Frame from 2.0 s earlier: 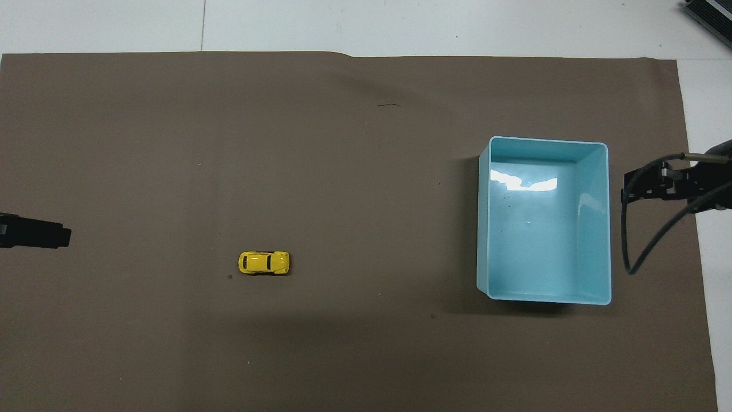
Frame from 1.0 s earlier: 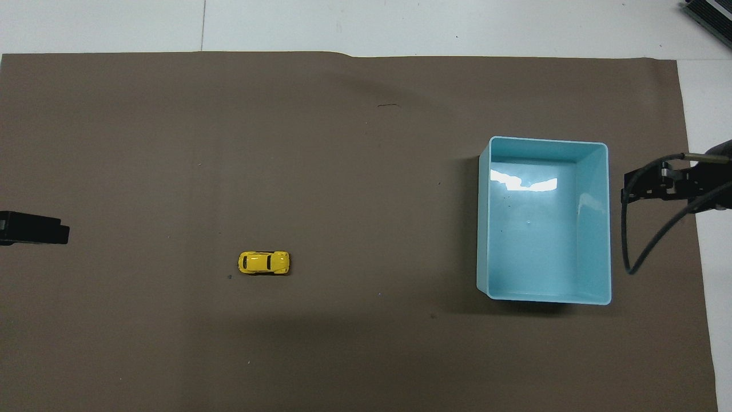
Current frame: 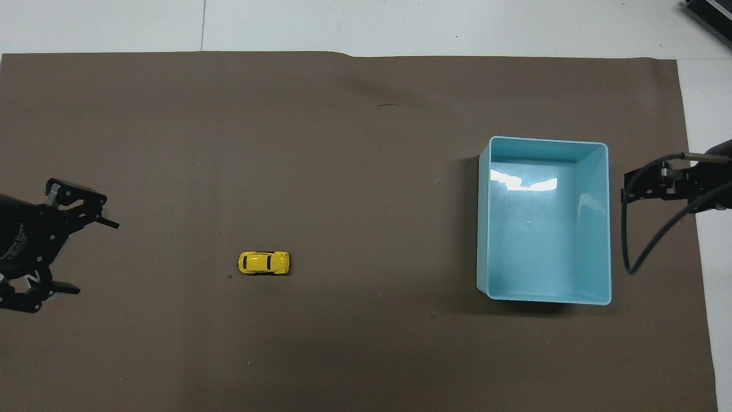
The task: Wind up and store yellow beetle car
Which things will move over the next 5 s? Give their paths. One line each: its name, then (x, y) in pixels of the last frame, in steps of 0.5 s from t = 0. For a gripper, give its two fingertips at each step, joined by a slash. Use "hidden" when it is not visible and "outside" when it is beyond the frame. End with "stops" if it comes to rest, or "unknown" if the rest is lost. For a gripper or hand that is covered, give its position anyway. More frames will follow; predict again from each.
yellow beetle toy car: (264, 263) (264, 263) (264, 263) (264, 263) (264, 263) (264, 263) (264, 261) (239, 255) (218, 250) (216, 250) (233, 244)
robot's left gripper: (109, 225)/(72, 286) (199, 227)/(190, 280) (233, 231)/(235, 276) (247, 230)/(252, 271) (258, 238)/(263, 279) (258, 242)/(262, 278) (260, 251)/(262, 268) (236, 245)/(237, 262) (212, 239)/(212, 256) (208, 236)/(210, 254) (204, 233)/(209, 253)

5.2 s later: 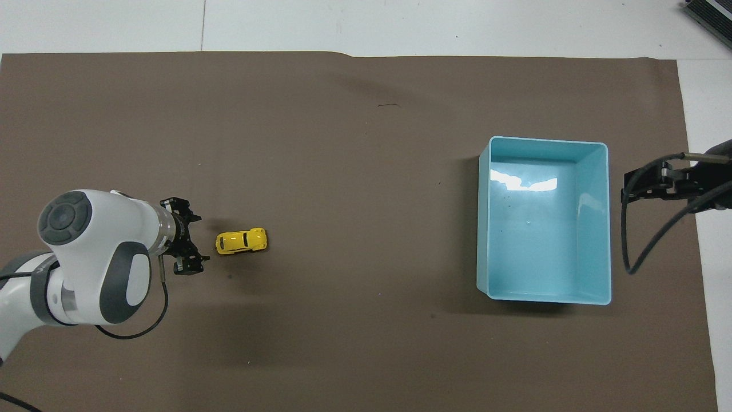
yellow beetle toy car: (241, 241) (355, 224) (446, 206) stops
robot's left gripper: (196, 220)/(205, 256) (181, 189)/(190, 232) (167, 166)/(175, 213) (161, 148)/(151, 199) (153, 140)/(121, 184) (138, 165)/(88, 190) (113, 194)/(57, 198) (68, 207)/(6, 210) (61, 213)/outside (62, 213)/outside (64, 225)/outside
robot's right gripper: (689, 206)/(625, 197) (689, 206)/(625, 197) (689, 206)/(625, 197) (689, 206)/(625, 197) (712, 208)/(649, 195) (703, 207)/(640, 196) (685, 203)/(624, 197) (610, 186)/(555, 178) (564, 188)/(518, 161) (514, 192)/(487, 152) (469, 197)/(459, 155)

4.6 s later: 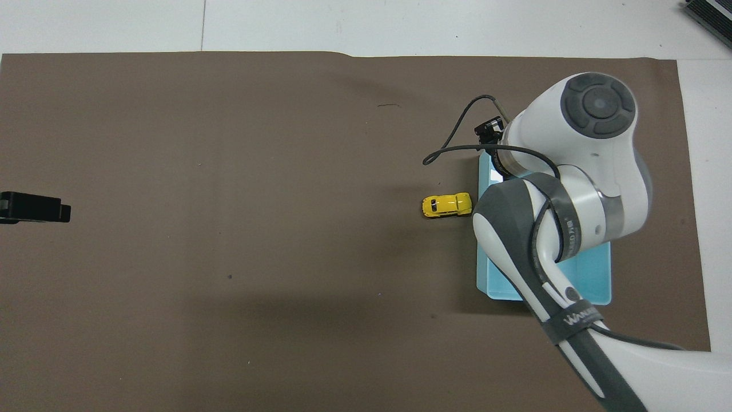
yellow beetle toy car: (446, 206) (446, 206) (449, 205) (451, 205) hidden (451, 206) (442, 202) (468, 196) (499, 195) (530, 202) (537, 217)
robot's left gripper: (62, 213)/outside (64, 229)/outside (73, 234)/(8, 233) (87, 214)/(25, 214) (81, 207)/(17, 208) (66, 206)/(1, 208) stops
robot's right gripper: (505, 191)/(482, 149) (459, 200)/(453, 158) (453, 203)/(455, 164) (449, 213)/(447, 174) (447, 224)/(443, 185) (452, 214)/(451, 195) (444, 201)/(441, 181) (476, 201)/(465, 181) (508, 199)/(489, 185) (540, 203)/(518, 195) (554, 216)/(532, 212)

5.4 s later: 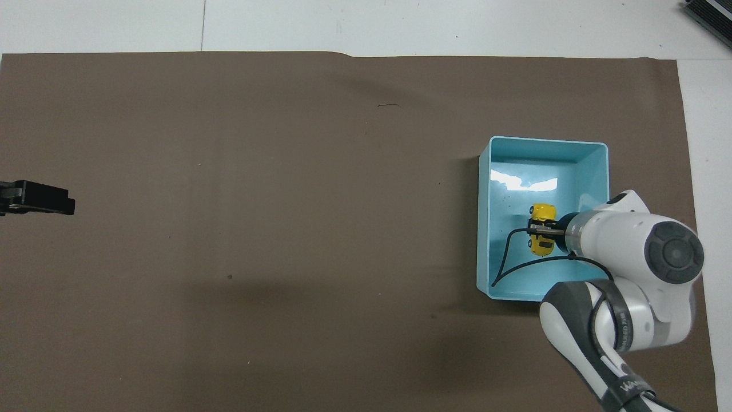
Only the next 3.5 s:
yellow beetle toy car: (542, 229) (534, 244) stops
robot's right gripper: (552, 228)/(532, 225) (543, 244)/(524, 241) (562, 237)/(520, 232) (604, 217)/(556, 213) (661, 219)/(602, 212) (717, 227)/(646, 218) (721, 227)/(652, 216) (722, 225)/(653, 215)

